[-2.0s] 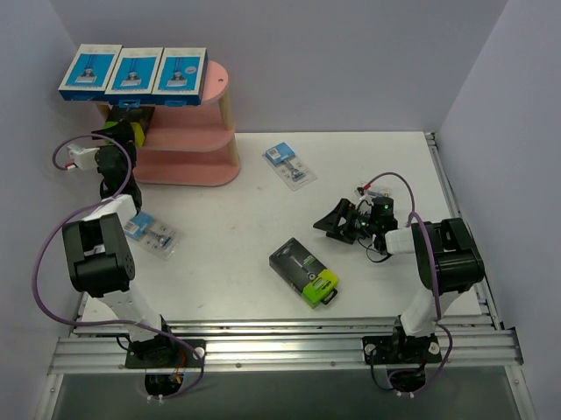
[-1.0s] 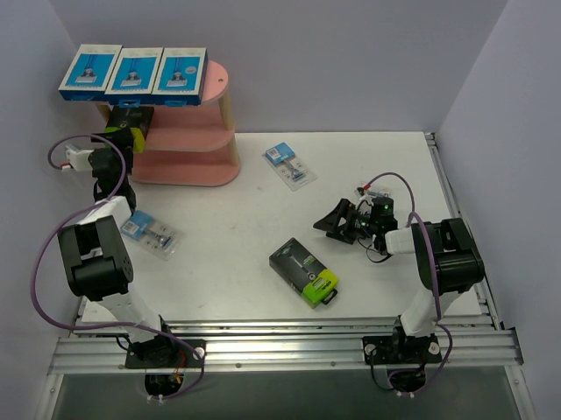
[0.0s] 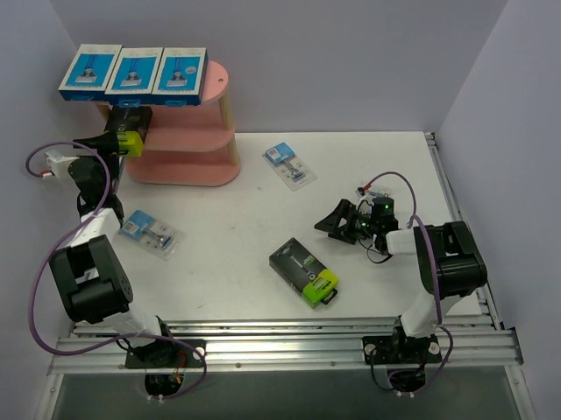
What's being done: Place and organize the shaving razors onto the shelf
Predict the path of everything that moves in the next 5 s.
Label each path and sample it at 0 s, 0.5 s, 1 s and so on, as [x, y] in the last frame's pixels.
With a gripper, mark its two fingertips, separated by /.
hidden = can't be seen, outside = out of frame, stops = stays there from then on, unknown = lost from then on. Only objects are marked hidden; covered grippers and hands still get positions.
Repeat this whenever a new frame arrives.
robot's left gripper: [112, 155]/[113, 132] [115, 156]/[115, 133] [117, 153]/[116, 131] [117, 150]/[115, 128] [120, 147]/[119, 125] [121, 146]/[120, 124] [100, 146]/[100, 122] [110, 167]/[116, 143] [175, 201]/[198, 189] [176, 212]/[203, 205] [194, 214]/[194, 214]
robot's right gripper: [316, 227]/[329, 234] [316, 227]/[329, 234] [316, 227]/[329, 234] [316, 227]/[329, 234] [316, 227]/[329, 234] [316, 227]/[329, 234] [316, 227]/[330, 234] [321, 229]/[336, 238] [322, 235]/[341, 242] [304, 240]/[324, 240] [298, 259]/[302, 258]

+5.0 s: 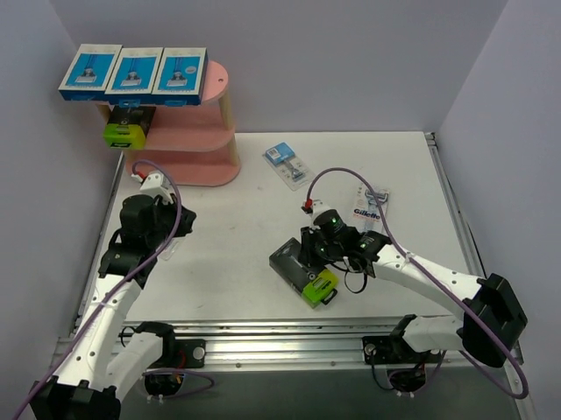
black and green razor box: [303, 272] [303, 272] [303, 272] [308, 253] [313, 234] [310, 229] [299, 226] [290, 224] stops
robot's left gripper: [194, 214]/[194, 214] [179, 214]/[206, 211] [179, 214]/[205, 211] [180, 215]/[206, 211] [180, 215]/[206, 211] [181, 215]/[207, 212] [182, 216]/[208, 212] [183, 218]/[209, 214] [187, 220]/[212, 216] stops
robot's right gripper: [298, 259]/[302, 258] [286, 276]/[302, 268] [280, 274]/[299, 263] [290, 229]/[303, 226] [301, 207]/[322, 207] [321, 229]/[342, 231] [303, 240]/[320, 243] [275, 235]/[291, 237] [307, 208]/[323, 212] [309, 203]/[326, 205] [304, 212]/[319, 214]

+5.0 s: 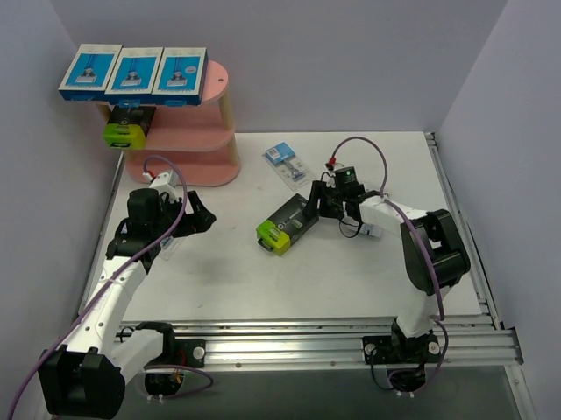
black and green razor box: [288, 225] [273, 230] [265, 234] [264, 234] [264, 234] [255, 236] stops
robot's left gripper: [189, 221]/[214, 217] [189, 221]/[214, 217] [189, 222]/[214, 218] [189, 222]/[214, 218] [190, 222]/[215, 218] [191, 222]/[215, 218] [196, 225]/[219, 220] [205, 245]/[221, 233] [210, 255]/[220, 244] [211, 255]/[221, 244] [215, 252]/[223, 243]
robot's right gripper: [304, 212]/[319, 214] [285, 220]/[299, 221] [293, 209]/[307, 210] [283, 218]/[296, 218] [286, 218]/[293, 218] [283, 227]/[288, 229] [283, 224]/[294, 230] [301, 225]/[309, 232] [303, 228]/[310, 233] stops

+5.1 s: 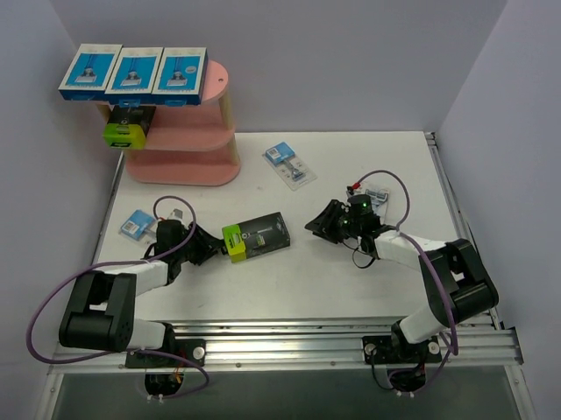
black and green razor box: [256, 237] [256, 237] [252, 238] [247, 236] [242, 232] [236, 229] [230, 230] stops
robot's left gripper: [216, 251]/[223, 243] [221, 246]/[222, 245] [220, 243]/[220, 243] [211, 227]/[211, 227] [210, 217]/[210, 217] [219, 210]/[219, 210] [223, 211]/[223, 211] [215, 209]/[229, 208] [209, 197]/[226, 197] [212, 204]/[234, 206] [215, 215]/[241, 220]
robot's right gripper: [307, 226]/[313, 231] [310, 225]/[317, 230] [311, 228]/[318, 233] [312, 230]/[318, 235] [312, 231]/[319, 237] [311, 231]/[318, 236] [311, 233]/[317, 238] [311, 236]/[317, 241] [310, 238]/[316, 243] [307, 239]/[317, 248] [306, 240]/[317, 249]

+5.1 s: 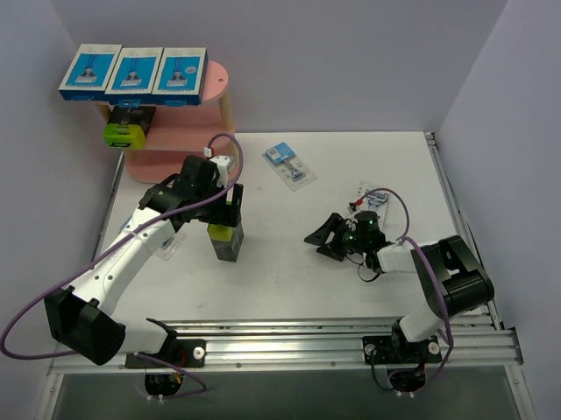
black and green razor box: [226, 231] [226, 231] [226, 231] [226, 231] [225, 232] [225, 231] [224, 232] [196, 209] [181, 191] [169, 170] [163, 162]
robot's left gripper: [213, 215]/[239, 220] [212, 211]/[239, 217] [211, 212]/[238, 218] [212, 217]/[238, 223] [212, 222]/[233, 228] [215, 221]/[230, 226] [213, 222]/[228, 226] [172, 214]/[184, 207] [163, 203]/[168, 191] [156, 188]/[155, 177] [147, 181]/[145, 171]

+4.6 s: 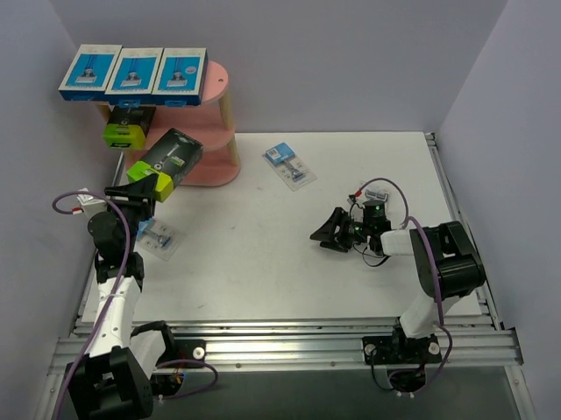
black and green razor box: [166, 164] [162, 161] [164, 156] [165, 154] [166, 142] [170, 139] [171, 136] [171, 129] [173, 127] stops
robot's left gripper: [154, 184]/[153, 174] [145, 181]/[143, 170] [158, 176]/[157, 165] [159, 173]/[158, 163] [161, 164]/[159, 154] [166, 160]/[164, 150] [166, 155]/[164, 144] [167, 148]/[164, 138] [171, 147]/[167, 135] [175, 147]/[169, 128] [177, 151]/[173, 134]

